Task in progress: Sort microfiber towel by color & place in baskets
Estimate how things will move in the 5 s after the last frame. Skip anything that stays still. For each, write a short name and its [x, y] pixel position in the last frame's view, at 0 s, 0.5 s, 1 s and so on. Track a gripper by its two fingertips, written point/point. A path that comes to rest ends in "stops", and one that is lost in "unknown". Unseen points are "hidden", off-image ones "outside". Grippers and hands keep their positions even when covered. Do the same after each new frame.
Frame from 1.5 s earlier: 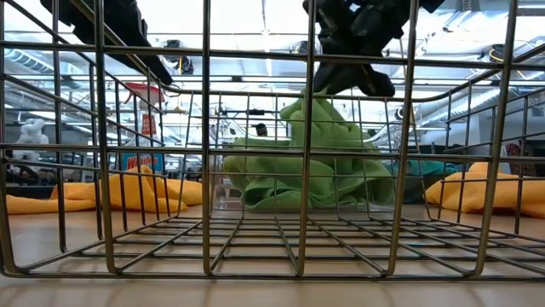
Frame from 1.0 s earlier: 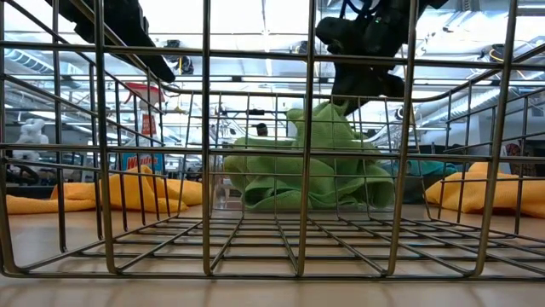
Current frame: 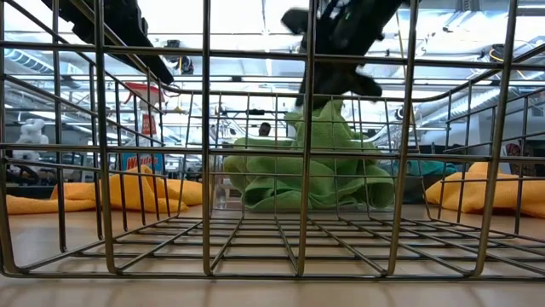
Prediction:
green microfiber towel: [325, 157] [324, 161] [323, 165] stops
orange microfiber towel: [118, 194] [118, 194] [118, 194] [118, 194] [118, 194] [118, 194] [118, 194] [132, 163] [157, 111] [182, 59] [225, 21]
robot's left gripper: [172, 80]/[171, 79] [169, 87]/[168, 86] [168, 89]/[167, 89] [140, 116]/[142, 115] [130, 130]/[137, 134] [105, 168]/[114, 173] [94, 195]/[107, 204] [105, 196]/[105, 196] [135, 108]/[135, 108] outside outside
robot's right gripper: [299, 104]/[305, 109] [288, 165]/[289, 165] [281, 161]/[282, 161] [284, 80]/[287, 84] [336, 16]/[338, 22] [381, 36]/[383, 41] [387, 32]/[388, 38] [385, 32]/[386, 37] [386, 33]/[387, 39] [381, 46]/[382, 51] [374, 35]/[375, 41]

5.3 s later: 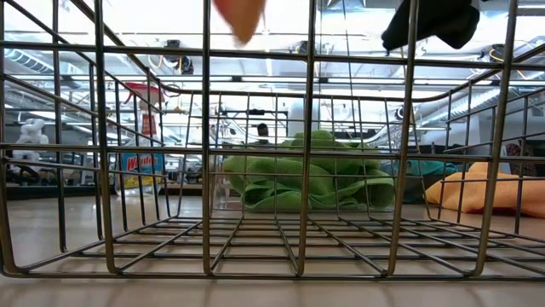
orange microfiber towel: [241, 9] [325, 30] [285, 104] [302, 139] [332, 163] [345, 173] stops
metal wire basket: [285, 145] [285, 145] [285, 145] [292, 144] [301, 144] stops
robot's left gripper: outside outside outside [344, 52]/[344, 51] [351, 124]/[353, 116] [365, 98]/[370, 63] [328, 50]/[327, 11] [271, 75]/[265, 53] [246, 23]/[239, 6] [239, 33]/[233, 19] [237, 43]/[232, 31]
robot's right gripper: [384, 42]/[384, 48] [387, 50]/[388, 55] [392, 56]/[392, 60] [397, 62]/[397, 66] [425, 86]/[425, 89] [426, 82]/[426, 84] [478, 73]/[477, 74] [538, 146]/[538, 145] outside [530, 194]/[541, 177] [504, 207]/[515, 198]

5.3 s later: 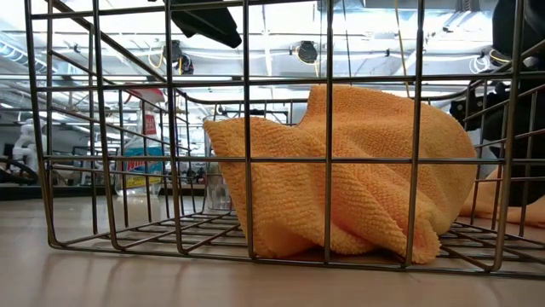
orange microfiber towel: [345, 173] [345, 173] [345, 173] [345, 173] [345, 173] [345, 177] [344, 183] [341, 190] stops
orange microfiber towel: [494, 195] [496, 180] [451, 96] [382, 37] [364, 22] [353, 45] [343, 89] [344, 130] [343, 142] [342, 136] [341, 131]
robot's left gripper: [237, 43]/[232, 31] [238, 42]/[233, 30] [233, 38]/[229, 26] [218, 21]/[211, 6] [207, 8]/outside [216, 14]/[210, 2] [216, 14]/[211, 1] [211, 0]/outside outside outside outside
robot's right gripper: [515, 225]/[523, 220] [531, 212]/[532, 212] [468, 40]/[468, 40] outside outside outside [339, 39]/[339, 39] [331, 135]/[331, 135] [323, 145]/[328, 146] [332, 72]/[345, 86] outside/[390, 3]

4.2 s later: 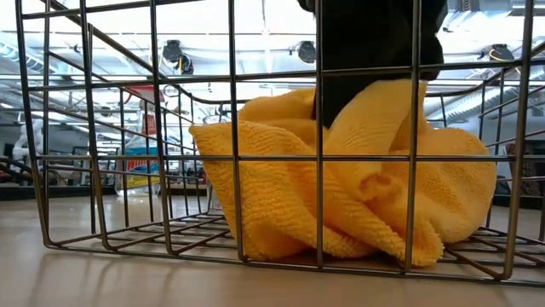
orange microfiber towel: [342, 138] [342, 134] [341, 130] stops
robot's left gripper: outside outside outside outside outside outside [275, 9]/[275, 9] [236, 40]/[236, 40] [194, 80]/[194, 80] [173, 92]/[173, 92] [163, 88]/[163, 88]
robot's right gripper: [321, 130]/[332, 134] [348, 34]/[355, 56] outside outside outside outside [440, 15]/[440, 15] [444, 58]/[443, 58] [452, 87]/[452, 87] [464, 85]/[464, 85] [459, 82]/[459, 82]

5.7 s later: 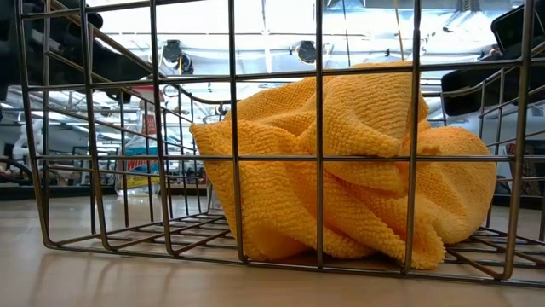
robot's left gripper: [152, 66]/[152, 66] [145, 74]/[145, 74] [134, 73]/[134, 73] [131, 67]/[131, 67] [131, 67]/[131, 67] [131, 68]/[131, 68] [134, 68]/[134, 68] [135, 73]/[135, 73] stops
robot's right gripper: [463, 74]/[463, 74] [466, 64]/[466, 64] [462, 63]/[462, 63] [456, 59]/[456, 59] [444, 70]/[444, 70] stops

